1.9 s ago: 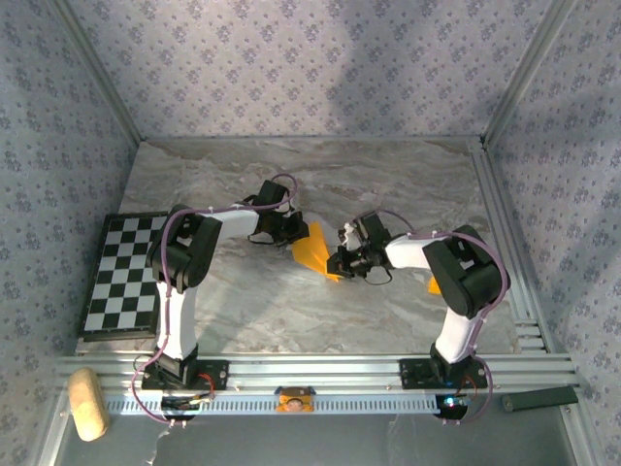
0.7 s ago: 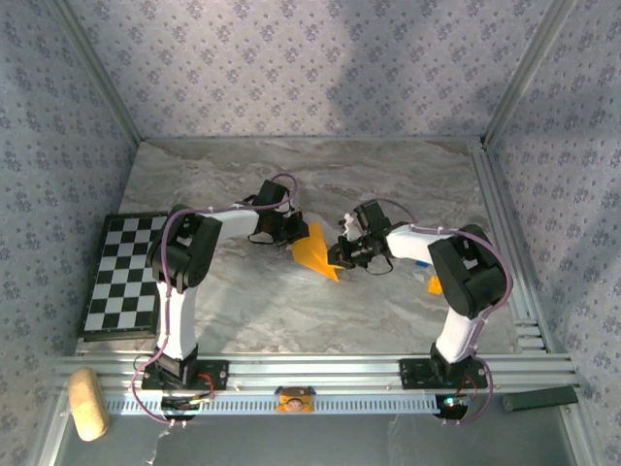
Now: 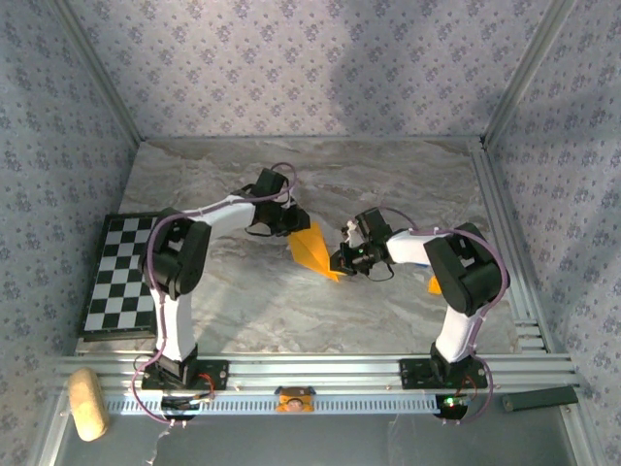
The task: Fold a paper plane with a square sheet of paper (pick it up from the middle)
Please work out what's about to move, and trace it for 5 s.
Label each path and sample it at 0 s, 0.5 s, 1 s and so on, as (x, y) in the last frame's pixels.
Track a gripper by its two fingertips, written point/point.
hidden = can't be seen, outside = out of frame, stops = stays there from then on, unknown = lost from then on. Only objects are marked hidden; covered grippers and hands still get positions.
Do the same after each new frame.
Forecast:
robot's left gripper: (304, 230)/(309, 228) (325, 254)/(327, 254) (318, 251)/(320, 250) (302, 232)/(304, 230) (293, 222)/(296, 221) (288, 215)/(294, 213) (304, 232)/(304, 231) stops
robot's right gripper: (329, 270)/(330, 270) (330, 270)/(330, 270) (330, 270)/(330, 270) (329, 269)/(329, 269) (329, 269)/(329, 270) (330, 270)/(330, 270) (330, 269)/(330, 269) (312, 249)/(312, 249) (320, 265)/(320, 266) (335, 270)/(338, 272) (338, 276)/(342, 277)

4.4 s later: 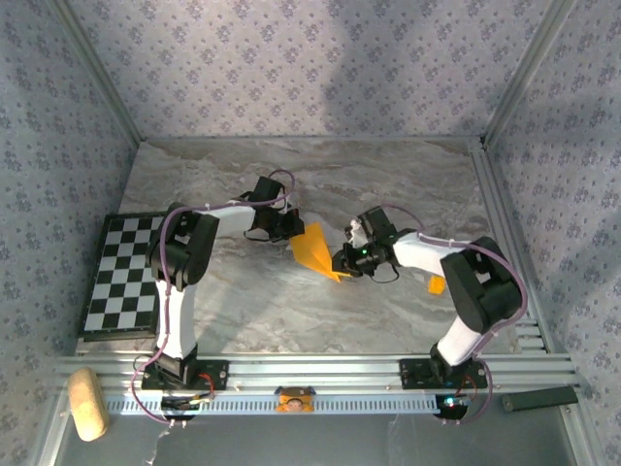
orange paper sheet: (310, 248) (310, 248) (310, 248) (310, 248) (309, 248) (309, 248) (309, 248) (309, 248) (309, 248) (310, 248) (333, 224)
robot's left gripper: (304, 234)/(304, 234) (303, 234)/(304, 234) (309, 231)/(312, 230) (309, 243)/(310, 242) (308, 243)/(309, 243) (308, 243)/(309, 243) (308, 243)/(308, 242) (307, 243)/(308, 242) (307, 243)/(308, 242) (305, 239)/(313, 234) (291, 214)/(303, 209)
robot's right gripper: (332, 270)/(335, 271) (338, 276)/(341, 277) (340, 277)/(344, 279) (339, 277)/(344, 280) (338, 278)/(342, 280) (336, 276)/(341, 278) (334, 274)/(339, 277) (333, 270)/(337, 273) (334, 271)/(334, 271) (336, 267)/(336, 268) (352, 253)/(353, 253)

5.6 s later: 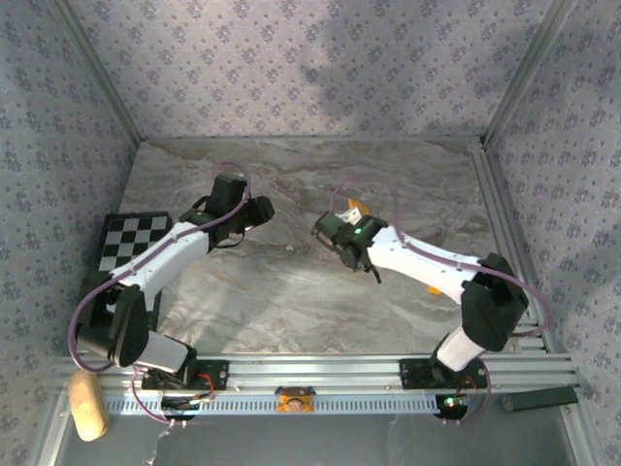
orange paper sheet: (361, 222) (330, 242) (317, 252) (316, 252) (317, 252) (321, 253) stops
robot's left gripper: (255, 215)/(268, 209) (238, 223)/(251, 216) (253, 228)/(264, 221) (277, 229)/(284, 223) (287, 233)/(293, 229) (290, 232)/(295, 228) (291, 232)/(296, 228) (313, 239)/(317, 237) (317, 243)/(320, 241) (316, 248)/(318, 247) (316, 249)/(318, 248)
robot's right gripper: (373, 246)/(373, 246) (325, 277)/(326, 276) (318, 266)/(322, 265) (315, 269)/(316, 269) (317, 272)/(318, 273) (316, 271)/(317, 272) (320, 262)/(322, 264) (334, 256)/(337, 257) (337, 261)/(339, 262) (345, 257)/(350, 261) (343, 258)/(348, 263)

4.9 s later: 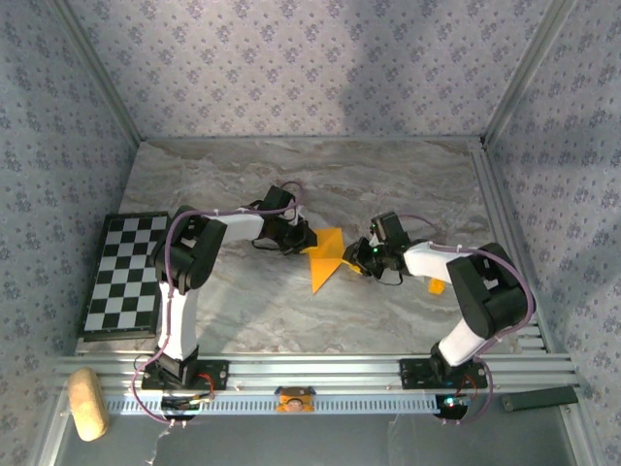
orange paper sheet: (326, 253) (326, 253) (326, 253) (326, 253) (326, 253) (329, 251) (335, 247) stops
robot's left gripper: (316, 249)/(318, 248) (316, 249)/(318, 248) (316, 249)/(318, 248) (316, 249)/(318, 248) (316, 249)/(317, 248) (306, 240)/(315, 236) (315, 248)/(326, 249) (324, 263)/(335, 269) (324, 264)/(335, 271) (322, 265)/(330, 270) (323, 265)/(327, 268)
robot's right gripper: (344, 259)/(350, 264) (340, 253)/(345, 258) (335, 243)/(340, 248) (333, 245)/(338, 249) (334, 247)/(336, 248) (338, 245)/(338, 246) (346, 245)/(346, 245) (345, 243)/(345, 243) stops

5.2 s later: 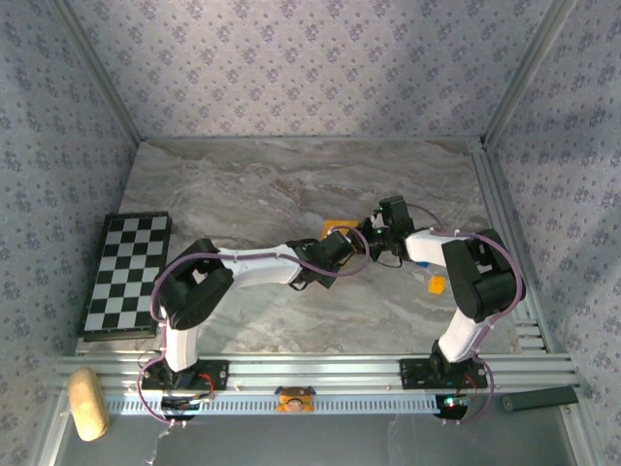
robot's right gripper: (344, 240)/(344, 240) (344, 240)/(344, 241) (344, 240)/(344, 240) (344, 240)/(344, 241) (344, 241)/(344, 241) (344, 241)/(344, 241) (344, 241)/(344, 241) (344, 241)/(344, 241) (355, 231)/(362, 239) (367, 237)/(374, 244) (358, 239)/(365, 243)

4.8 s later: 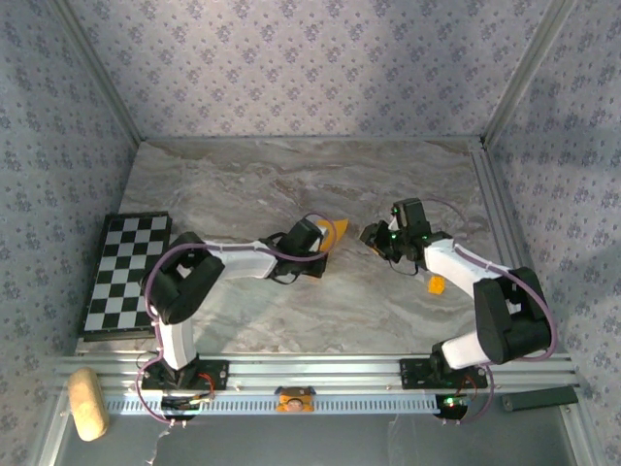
robot's right gripper: (362, 238)/(369, 244) (348, 247)/(351, 249) (332, 250)/(333, 251) (323, 246)/(323, 247) stops

